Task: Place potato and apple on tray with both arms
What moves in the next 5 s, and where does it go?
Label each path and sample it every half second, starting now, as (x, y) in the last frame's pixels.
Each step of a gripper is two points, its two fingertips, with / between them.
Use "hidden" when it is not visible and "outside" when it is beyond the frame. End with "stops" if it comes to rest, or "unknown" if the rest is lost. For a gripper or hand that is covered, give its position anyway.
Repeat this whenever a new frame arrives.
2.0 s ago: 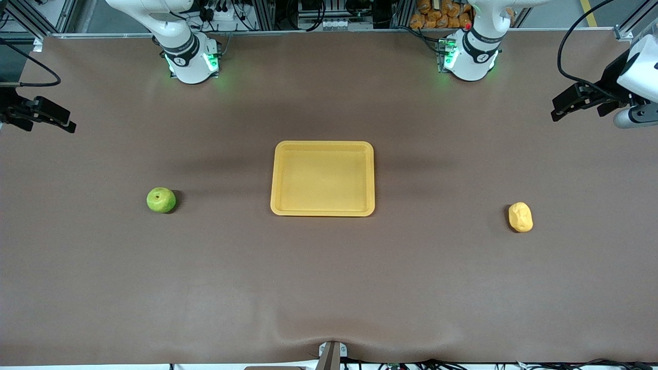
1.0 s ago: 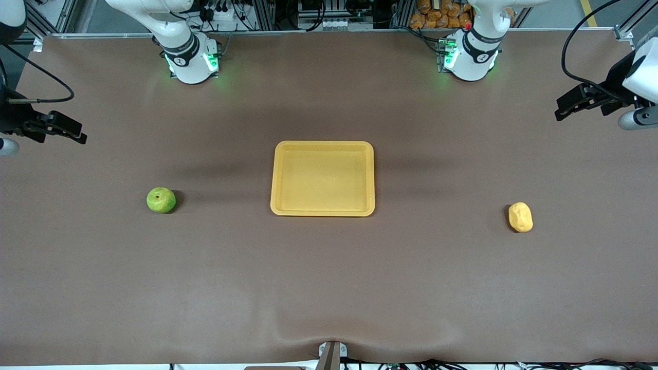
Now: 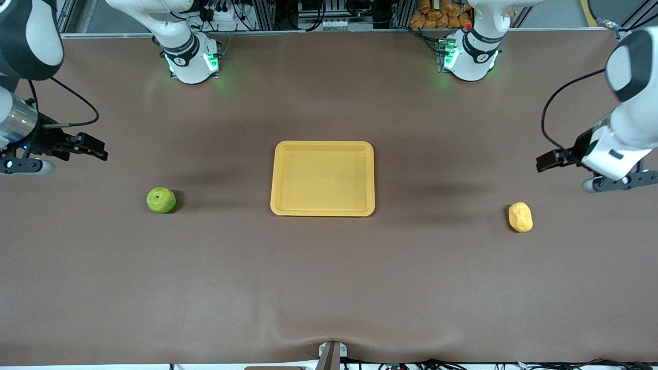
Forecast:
green apple: (161, 199) (161, 199) (161, 199) (161, 199) (161, 199) (161, 199) (161, 199) (167, 195) (173, 191) (194, 185) (240, 176)
yellow potato: (520, 217) (520, 217) (520, 217) (520, 217) (520, 217) (518, 218) (511, 214) (480, 208) (448, 201) (429, 197) hidden
robot's left gripper: (542, 171)/(579, 165) (519, 192)/(550, 187) (520, 216)/(548, 211) (519, 221)/(546, 216) (517, 222)/(541, 217) (517, 224)/(531, 222) (510, 220)/(525, 218) (484, 216)/(500, 214) (449, 209)/(465, 207) (409, 197)/(425, 196) (378, 188)/(393, 184)
robot's right gripper: (70, 158)/(105, 158) (99, 174)/(130, 174) (113, 189)/(142, 189) (117, 193)/(145, 194) (114, 196)/(142, 196) (123, 202)/(150, 202) (137, 200)/(161, 203) (145, 199)/(168, 202) (153, 195)/(173, 197) (184, 183)/(204, 187) (237, 167)/(258, 176)

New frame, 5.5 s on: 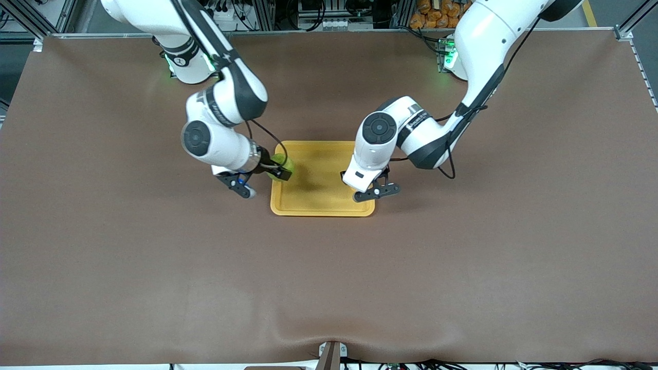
robot's left gripper: (356, 185)/(371, 182) (352, 184)/(367, 181) (352, 186)/(371, 181) (358, 192)/(385, 185) (409, 194)/(442, 185) (495, 175)/(533, 160) (527, 158)/(570, 145) (560, 148)/(607, 137) (588, 116)/(635, 111) (567, 97)/(614, 94) (562, 99)/(608, 95)
robot's right gripper: (270, 161)/(289, 174) (276, 163)/(293, 175) (274, 164)/(293, 178) (271, 165)/(290, 181) (239, 170)/(260, 186) (157, 178)/(180, 188) (92, 149)/(124, 154) (46, 129)/(84, 131) (39, 116)/(78, 118) stops

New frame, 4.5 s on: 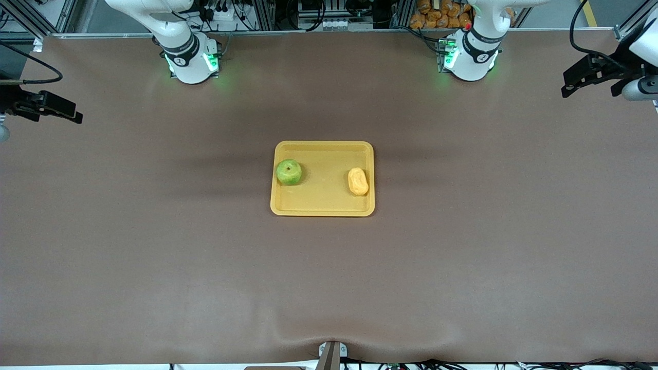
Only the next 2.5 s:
robot's left gripper: (567, 97)/(614, 94) (562, 100)/(608, 95) (558, 106)/(604, 101) (554, 109)/(599, 103) stops

